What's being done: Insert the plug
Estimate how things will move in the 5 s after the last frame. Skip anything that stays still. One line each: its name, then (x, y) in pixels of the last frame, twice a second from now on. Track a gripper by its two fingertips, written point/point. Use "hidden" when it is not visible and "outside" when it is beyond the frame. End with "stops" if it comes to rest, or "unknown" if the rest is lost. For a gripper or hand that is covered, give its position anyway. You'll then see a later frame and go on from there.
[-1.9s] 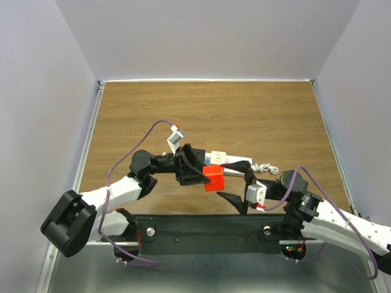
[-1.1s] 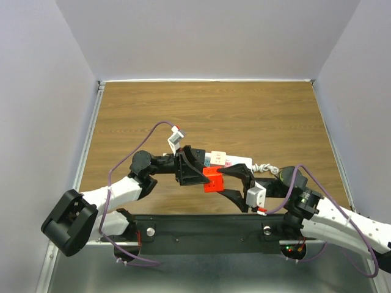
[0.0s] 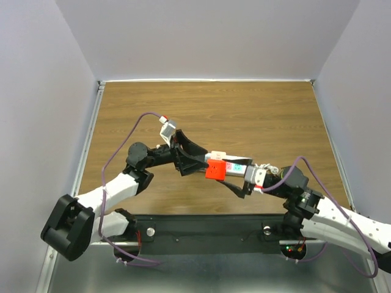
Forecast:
red cube plug: (216, 170) (222, 136) (223, 147) (232, 150) (243, 152) (239, 159) (239, 161) (239, 162) (242, 164) (242, 165) (240, 161)
robot's left gripper: (207, 151)/(208, 164) (173, 133)/(189, 138) (163, 137)/(180, 140) (163, 138)/(180, 141) (162, 138)/(178, 141) stops
robot's right gripper: (216, 177)/(221, 159) (216, 140)/(231, 132) (220, 144)/(236, 139) (225, 146)/(241, 144) (236, 150)/(252, 149) (234, 160)/(249, 160) (233, 157)/(249, 157) (234, 157)/(249, 158) (236, 159)/(251, 161) (236, 161)/(252, 163) (235, 156)/(250, 158)

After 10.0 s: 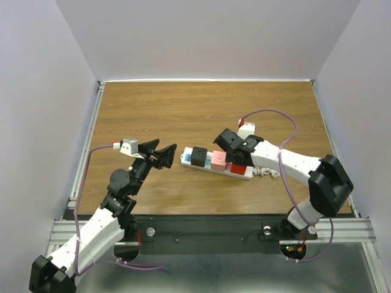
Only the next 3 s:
robot's left gripper: (158, 139)/(175, 144) (158, 139)/(175, 144) (159, 140)/(175, 144) (160, 140)/(176, 144) (160, 141)/(176, 144) (157, 141)/(174, 143) (151, 141)/(168, 141)
robot's right gripper: (234, 160)/(248, 162) (234, 162)/(249, 166) (235, 164)/(248, 168) (233, 163)/(247, 166) (232, 168)/(254, 171) (245, 151)/(268, 155) (269, 135)/(292, 144)

